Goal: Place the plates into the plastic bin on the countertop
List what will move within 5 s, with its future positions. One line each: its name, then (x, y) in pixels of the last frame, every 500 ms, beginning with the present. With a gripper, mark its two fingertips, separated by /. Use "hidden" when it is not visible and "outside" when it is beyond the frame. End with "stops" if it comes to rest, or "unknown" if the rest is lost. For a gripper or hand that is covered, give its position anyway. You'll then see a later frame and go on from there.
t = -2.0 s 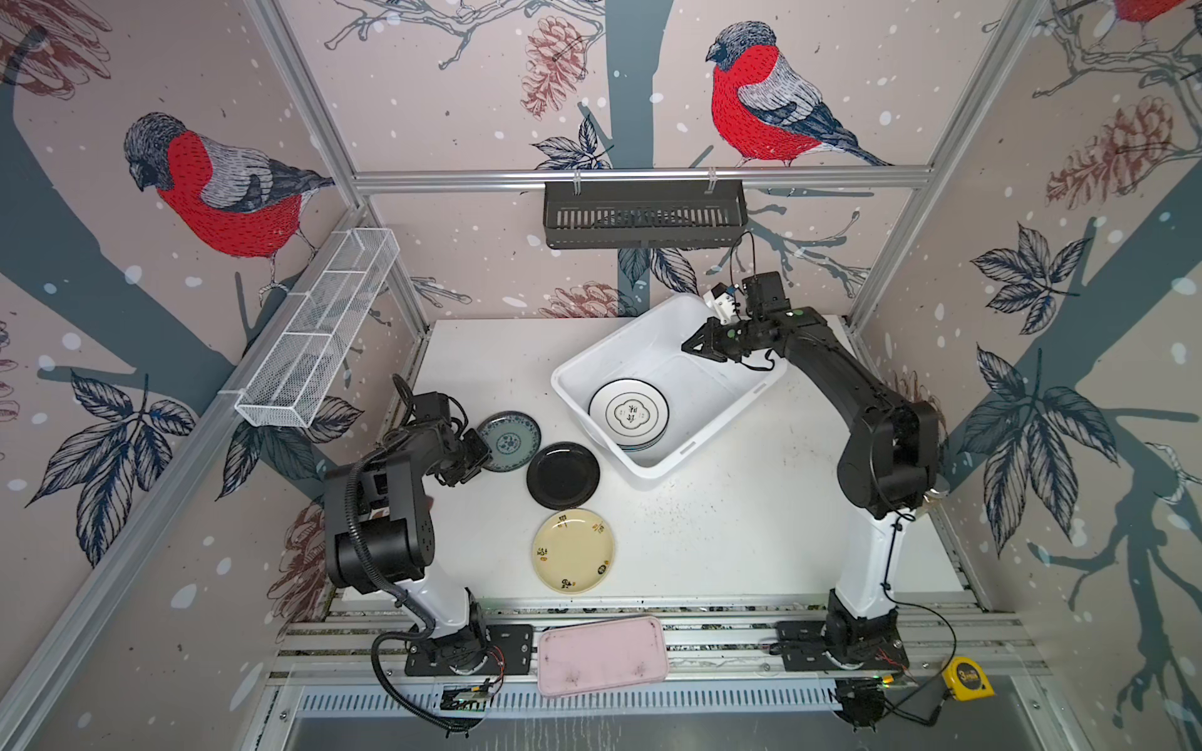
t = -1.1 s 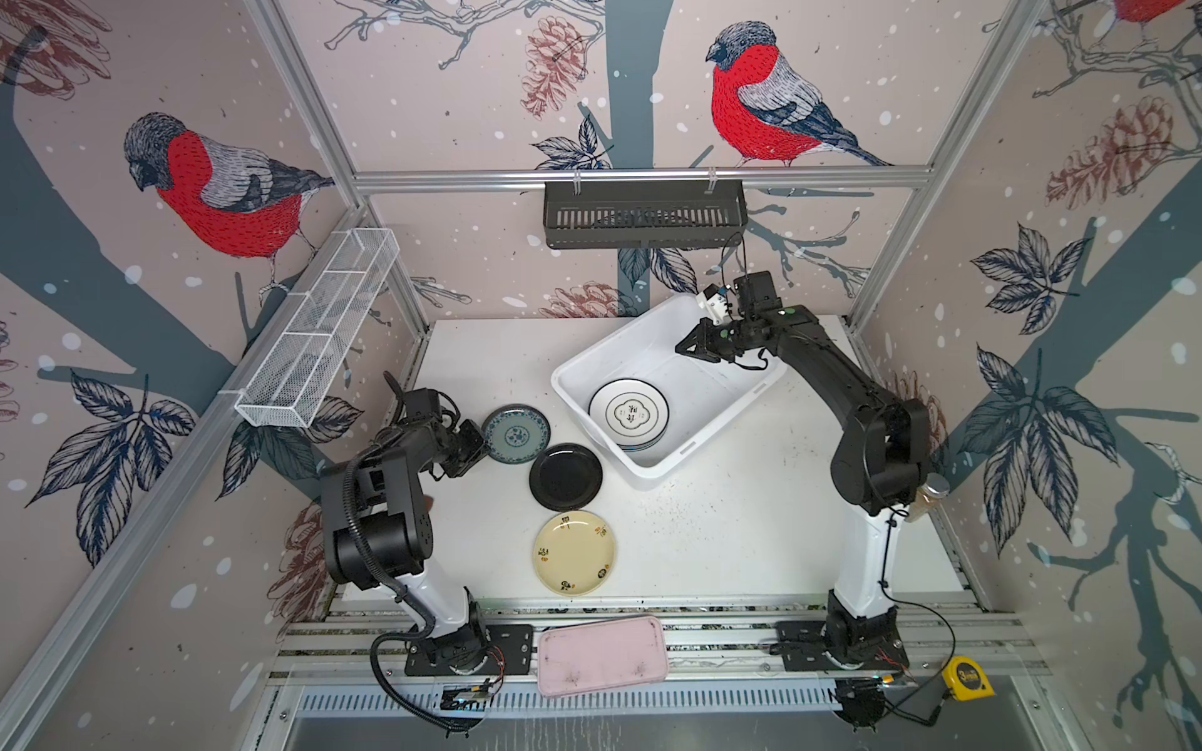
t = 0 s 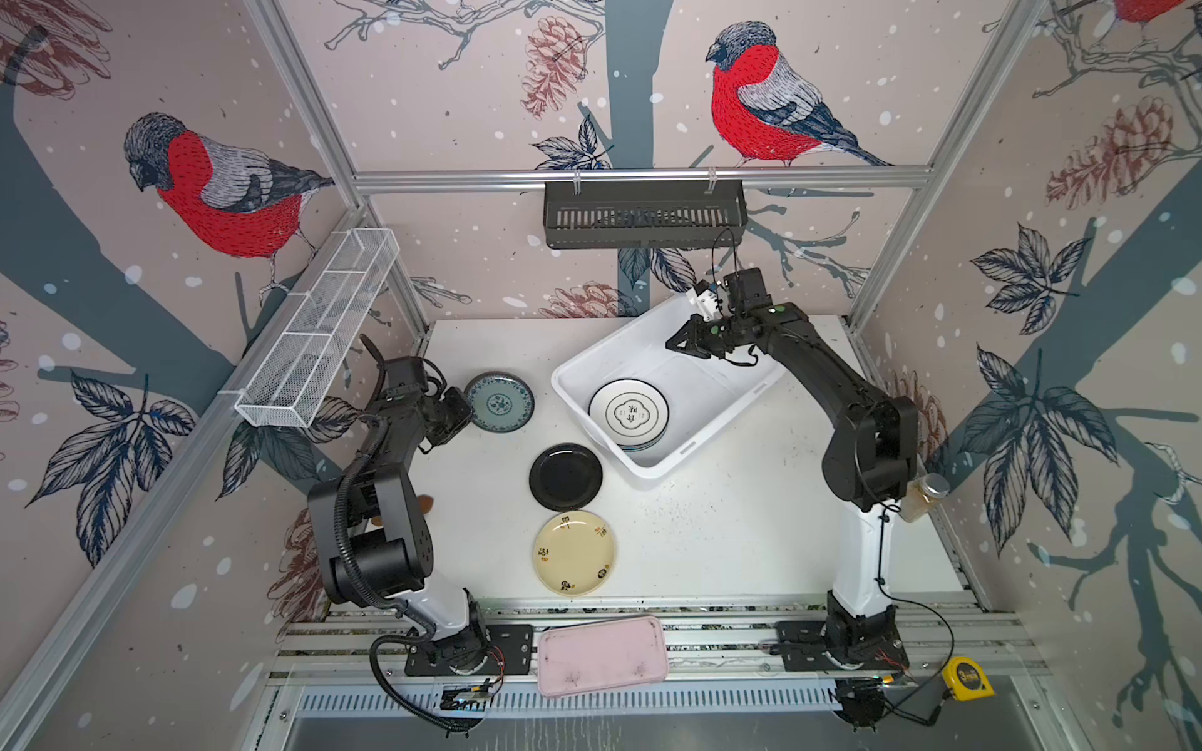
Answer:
teal patterned plate: (500, 402) (490, 377) (491, 355) (498, 336) (560, 331) (625, 332) (664, 349) (690, 359) (694, 372) stops
robot's left gripper: (471, 415)/(472, 414) (458, 388)/(459, 387) (456, 364)/(457, 363) (468, 348)/(469, 347) (528, 336)/(530, 336) (592, 332)/(593, 332) (637, 348)/(639, 348) (660, 355)/(662, 355) (667, 370)/(668, 369) stops
robot's right gripper: (666, 344)/(669, 346) (656, 350)/(660, 351) (656, 351)/(659, 351) (658, 345)/(661, 346) (686, 329)/(689, 330) (715, 336)/(719, 337) (732, 348)/(737, 349) (744, 369)/(749, 370) (747, 379)/(752, 381) stops

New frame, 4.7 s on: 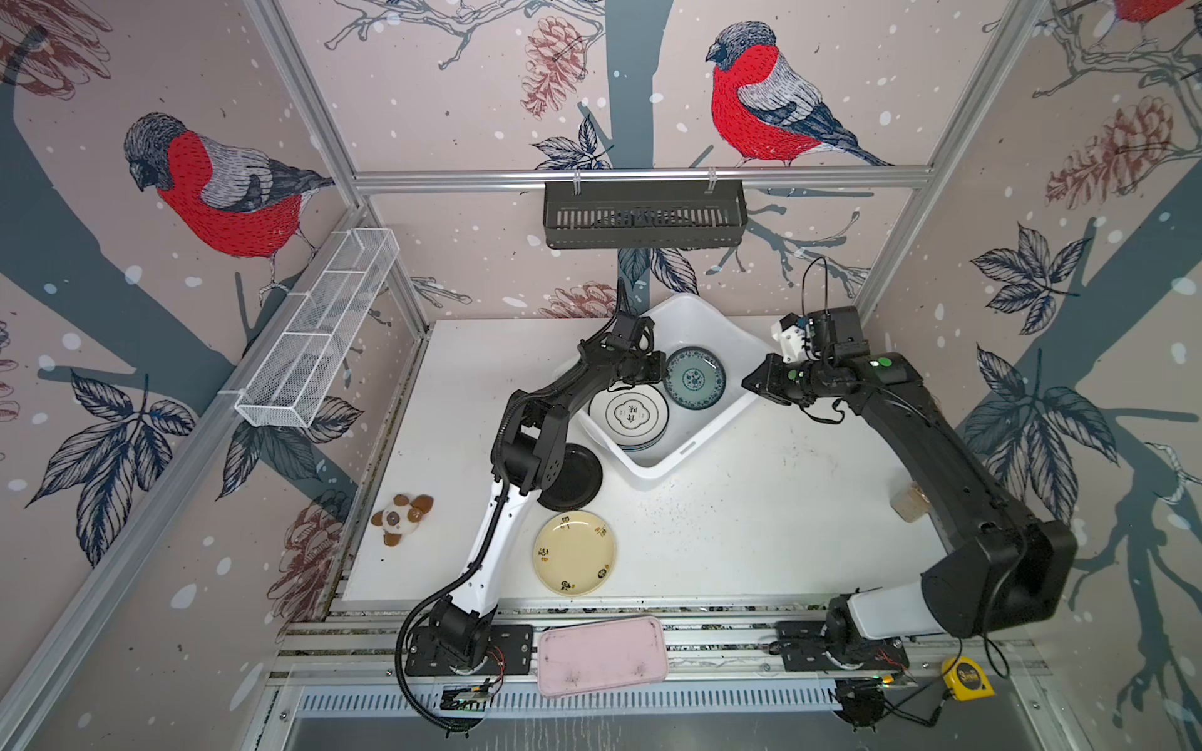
robot's left gripper: (668, 373)/(669, 373) (668, 377)/(674, 377) (665, 376)/(678, 376) (665, 352)/(683, 353) (639, 347)/(667, 357) (550, 366)/(582, 374) (504, 416)/(537, 420) (502, 437)/(532, 444) (514, 445)/(539, 453) (518, 465)/(540, 474) (528, 463)/(544, 466)
robot's right gripper: (743, 383)/(747, 385) (741, 385)/(746, 387) (741, 384)/(746, 386) (738, 378)/(743, 380) (724, 374)/(731, 377) (693, 371)/(701, 374) (683, 366)/(690, 368) (678, 370)/(685, 372) stops

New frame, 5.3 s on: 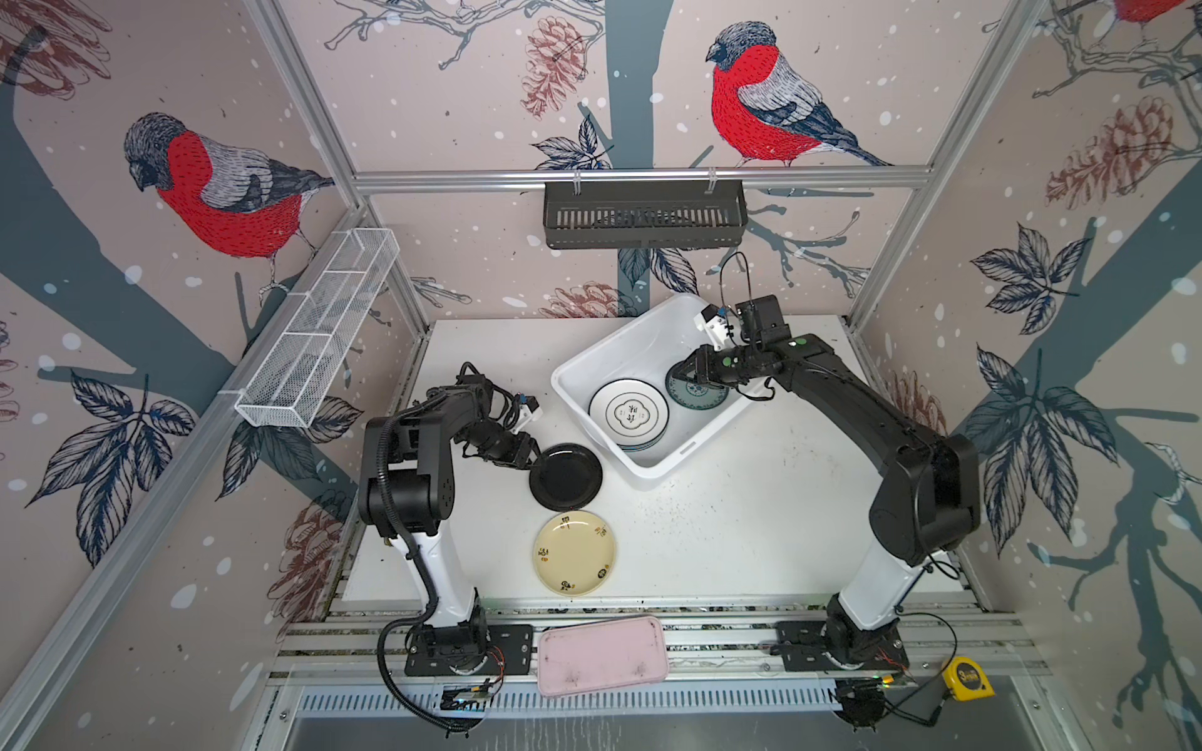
black plate: (565, 477) (566, 477) (567, 477) (567, 475) (565, 470) (540, 449) (519, 428) (504, 404) (498, 372) (525, 347) (585, 346)
robot's left gripper: (532, 464)/(545, 466) (538, 464)/(548, 465) (541, 463)/(548, 464) (542, 463)/(545, 464) (540, 458)/(541, 458) (514, 434)/(515, 434) (491, 414)/(492, 414) (475, 389)/(477, 389) (464, 355)/(465, 356) (497, 321)/(498, 321) (578, 313)/(579, 313)
robot's right gripper: (672, 374)/(678, 376) (672, 371)/(677, 373) (672, 375)/(677, 376) (672, 375)/(677, 377) (671, 371)/(676, 373) (668, 369)/(673, 371) (663, 362)/(667, 363) (659, 360)/(664, 361) (659, 354)/(664, 356) (678, 350)/(683, 351) (705, 346)/(711, 348)

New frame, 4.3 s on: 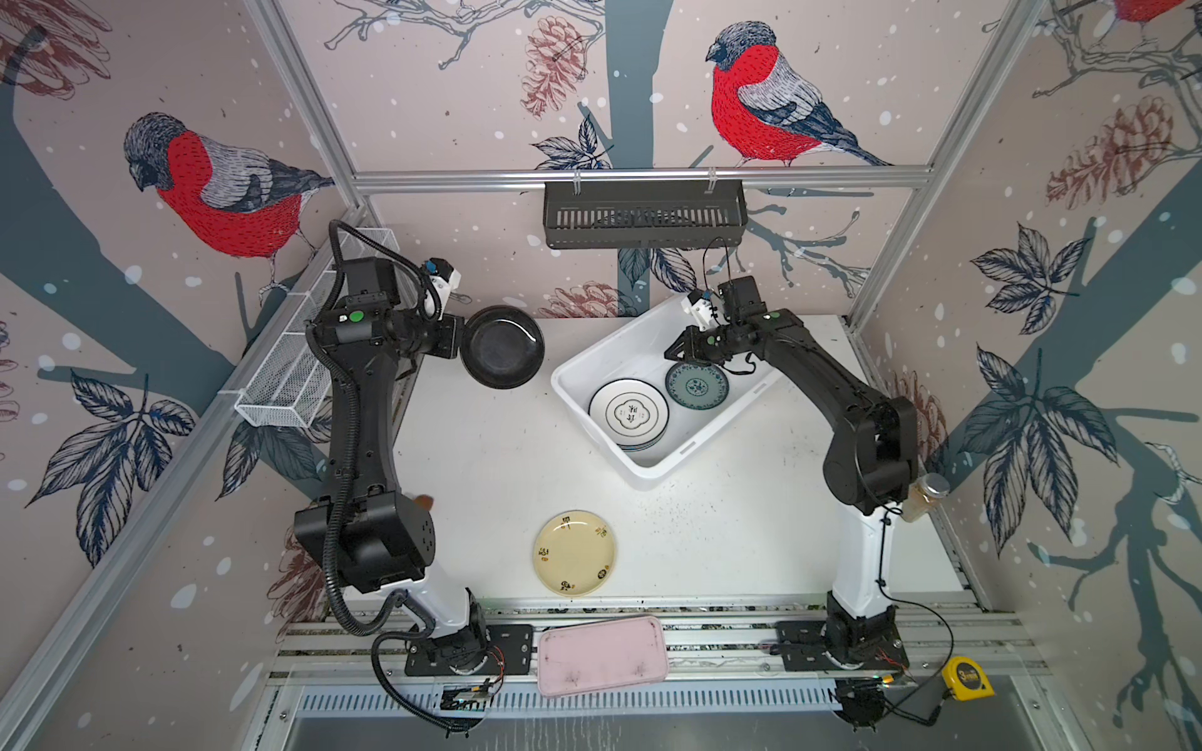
black plate: (501, 347) (561, 347) (621, 346) (663, 349) (677, 359) (690, 368) (699, 376) stops
robot's left gripper: (470, 332)/(471, 332) (543, 309)/(545, 309) (616, 324)/(617, 324) (641, 331)/(642, 331) (664, 344)/(665, 344) (671, 356)/(672, 356) (676, 364)/(677, 364) stops
robot's right gripper: (665, 354)/(670, 356) (695, 345)/(700, 347) (725, 349)/(731, 352) (745, 355)/(751, 358) (752, 368)/(758, 372) (753, 373)/(759, 377) (753, 375)/(759, 379) (751, 378)/(758, 382) stops

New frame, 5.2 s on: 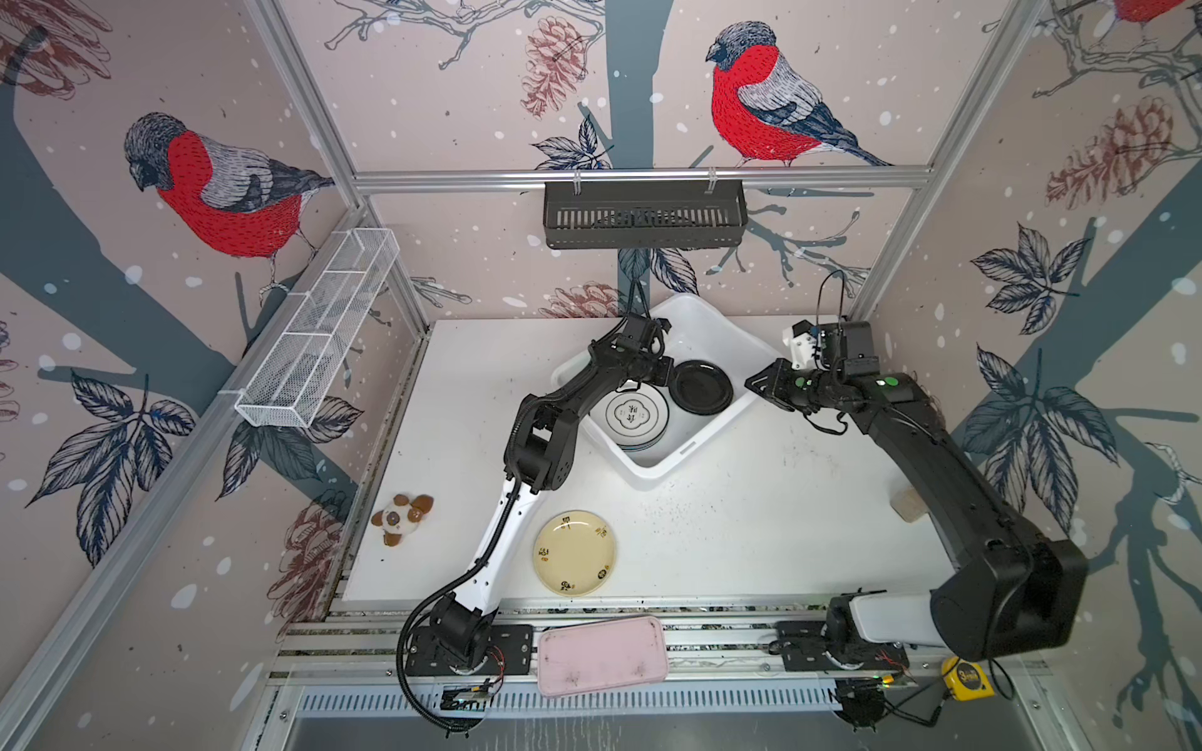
robot's left gripper: (672, 374)/(678, 375) (673, 373)/(684, 375) (674, 374)/(685, 377) (668, 350)/(688, 355) (649, 333)/(673, 346) (585, 355)/(607, 372) (539, 454)/(557, 470) (538, 502)/(551, 517) (546, 508)/(557, 520) stops
robot's right gripper: (746, 383)/(752, 386) (745, 382)/(751, 385) (745, 382)/(751, 386) (744, 378)/(751, 383) (740, 377)/(748, 381) (732, 370)/(739, 374) (705, 372)/(712, 375) (702, 379)/(709, 381) stops

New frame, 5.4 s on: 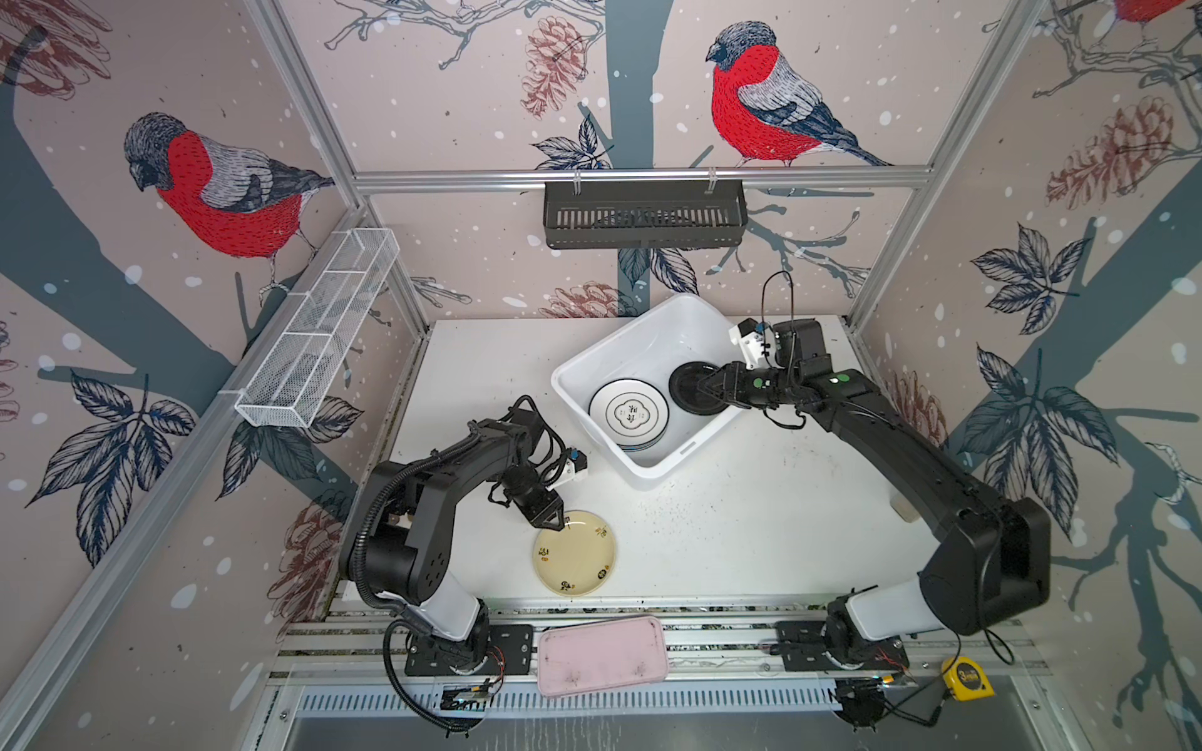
yellow plate: (573, 552) (575, 554) (575, 554) (573, 552) (554, 524) (549, 512) (547, 511) (550, 509) (547, 498) (534, 475) (522, 454)
robot's left gripper: (555, 521)/(562, 529) (554, 523)/(559, 529) (556, 525)/(557, 527) (553, 523)/(554, 525) (528, 503)/(529, 503) (520, 497)/(522, 498) (518, 495)/(524, 496) (525, 495)/(527, 495) (521, 479)/(522, 479) (506, 452)/(507, 452) (498, 425)/(499, 426)
robot's right gripper: (698, 385)/(705, 388) (699, 388)/(705, 390) (700, 387)/(706, 389) (699, 385)/(705, 388) (696, 382)/(702, 384) (694, 379)/(700, 382) (695, 377)/(701, 380) (693, 376)/(699, 378) (691, 371)/(696, 374) (685, 360)/(690, 363) (679, 352)/(684, 354)

